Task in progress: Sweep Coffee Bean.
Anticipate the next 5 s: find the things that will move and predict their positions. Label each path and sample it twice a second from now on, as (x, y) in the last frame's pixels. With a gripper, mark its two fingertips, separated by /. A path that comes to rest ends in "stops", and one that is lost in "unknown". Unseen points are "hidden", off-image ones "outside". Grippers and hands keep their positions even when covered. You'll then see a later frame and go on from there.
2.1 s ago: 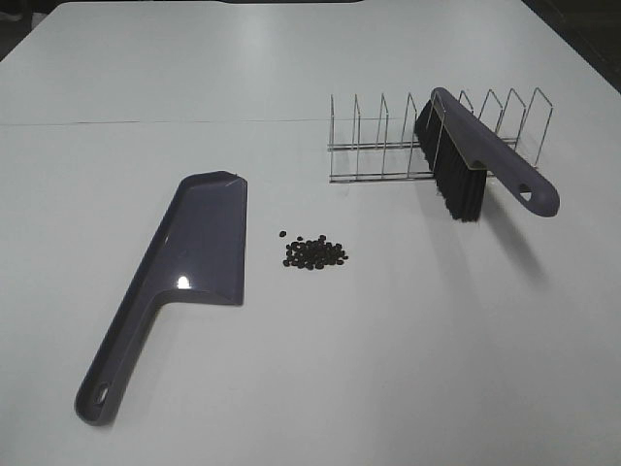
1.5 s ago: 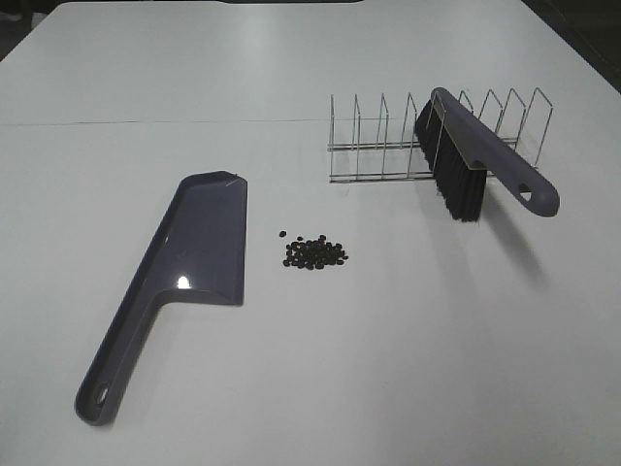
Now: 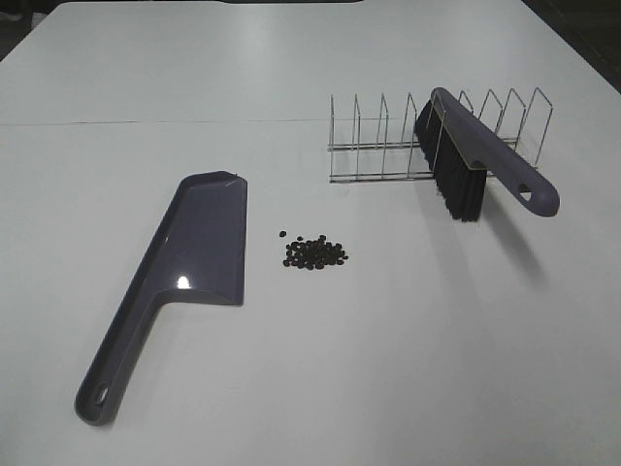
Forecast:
left gripper: outside outside outside outside (69, 317)/(157, 317) (82, 321)/(163, 322) (103, 320)/(170, 322) (117, 319)/(155, 324) (110, 315)/(141, 323) stops

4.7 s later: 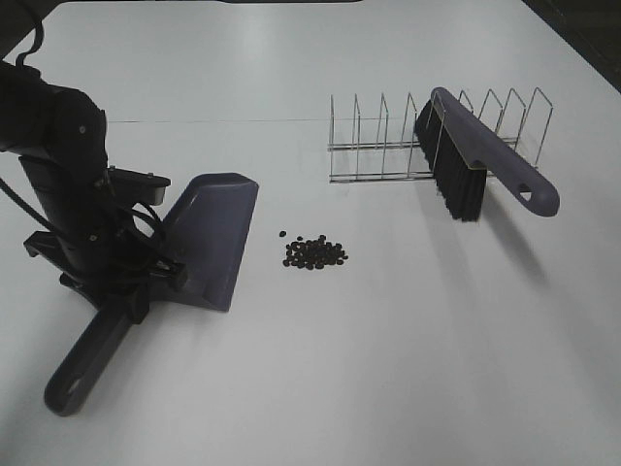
purple brush with black bristles: (475, 155) (475, 155) (475, 155) (475, 155) (473, 156) (471, 158) (481, 140) (504, 89) (540, 89) (555, 165) (505, 228)
left gripper: (109, 315)/(138, 322) (109, 315)/(138, 322) (109, 315)/(138, 322) (109, 315)/(138, 322) (109, 315)/(138, 322) (109, 315)/(138, 322) (106, 313)/(136, 322) (103, 311)/(132, 320) (99, 308)/(125, 318) (99, 302)/(122, 316) (107, 298)/(129, 314)
right gripper: outside outside outside (451, 115)/(512, 109) (442, 150)/(493, 143) (452, 156)/(486, 148) (465, 141)/(497, 129) (487, 90)/(521, 75) (531, 87)/(568, 71) (537, 165)/(575, 150) (475, 225)/(511, 213)

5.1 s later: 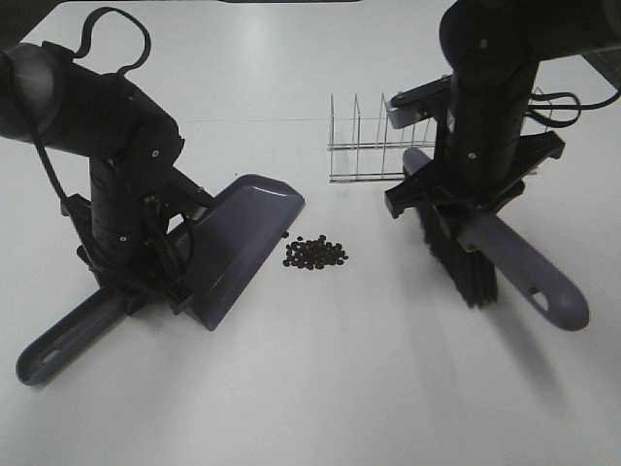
purple dustpan: (182, 268) (193, 271) (196, 274) (200, 277) (200, 277) (202, 278) (200, 281) (197, 286) (175, 297) (174, 309) (175, 312)
purple brush with black bristles: (482, 244) (405, 283) (336, 275) (311, 263) (291, 253) (287, 231) (353, 242) (424, 256) (353, 290) (287, 282) (284, 250)
dark coffee beans: (314, 252) (314, 252) (302, 255) (282, 257) (256, 263) (218, 261) (210, 264) (205, 267) (189, 277) (182, 287) (180, 289)
left gripper: (111, 297)/(132, 314) (122, 300)/(144, 316) (128, 304)/(150, 321) (136, 308)/(160, 327) (137, 309)/(161, 327) (139, 310)/(163, 328) (133, 313)/(157, 331) (126, 316)/(150, 334) (107, 328)/(129, 348) (103, 340)/(127, 361) (102, 344)/(127, 364)
right gripper: (450, 239)/(485, 227) (373, 274)/(410, 264) (308, 264)/(343, 261) (285, 253)/(323, 250) (269, 240)/(308, 241) (271, 222)/(309, 214) (330, 234)/(367, 223) (394, 249)/(429, 234) (320, 276)/(359, 262) (259, 271)/(299, 260) (257, 243)/(296, 231)

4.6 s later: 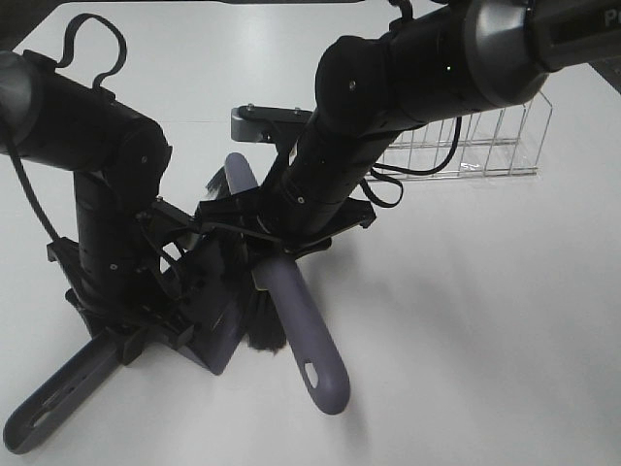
purple dustpan: (175, 312) (175, 312) (175, 313) (140, 312) (105, 312) (109, 296) (134, 232) stops
purple brush with black bristles: (276, 279) (286, 243) (297, 208) (423, 199) (548, 189) (546, 201) (521, 185) (513, 177) (506, 168) (503, 163) (508, 163)
dark coffee beans: (181, 288) (180, 289) (178, 289) (137, 295) (97, 301) (103, 287) (129, 227) stops
left gripper: (103, 343)/(127, 364) (102, 344)/(127, 365) (102, 346)/(127, 365) (64, 354)/(94, 368) (26, 363)/(60, 371) (35, 342)/(70, 350) (71, 276)/(104, 282) stops
right gripper: (248, 269)/(288, 258) (259, 236)/(297, 224) (269, 203)/(307, 189) (399, 196)/(437, 181) (529, 189)/(568, 173) (522, 205)/(560, 186) (498, 186)/(533, 172) (493, 177)/(527, 165) (488, 167)/(521, 158) (486, 163)/(519, 154) (490, 164)/(524, 153)

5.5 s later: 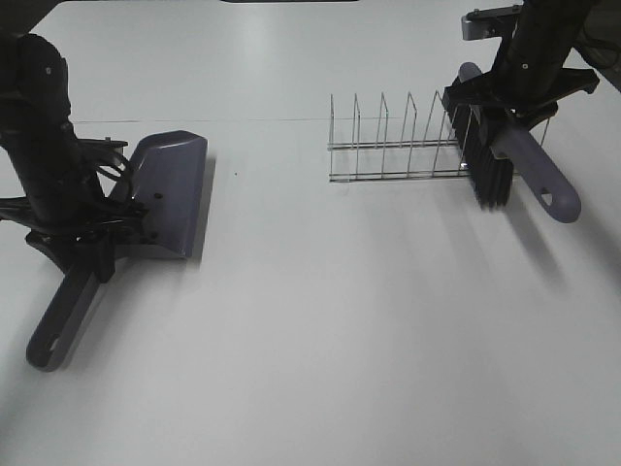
purple brush with black bristles: (506, 145) (503, 153) (497, 160) stops
dark coffee beans: (129, 227) (129, 227) (129, 229) (127, 232) (126, 244) stops
left gripper: (72, 276)/(105, 282) (72, 276)/(105, 282) (72, 277)/(105, 282) (79, 277)/(113, 282) (82, 285)/(115, 290) (75, 277)/(115, 281) (39, 235)/(113, 235) (5, 190)/(107, 187) (0, 128)/(61, 123) outside outside
right gripper: (487, 146)/(520, 136) (482, 155)/(518, 143) (456, 151)/(528, 138) (473, 86)/(559, 79) (506, 59)/(598, 51) (535, 91)/(619, 83) (568, 117)/(619, 110) (599, 142)/(619, 136) outside outside outside

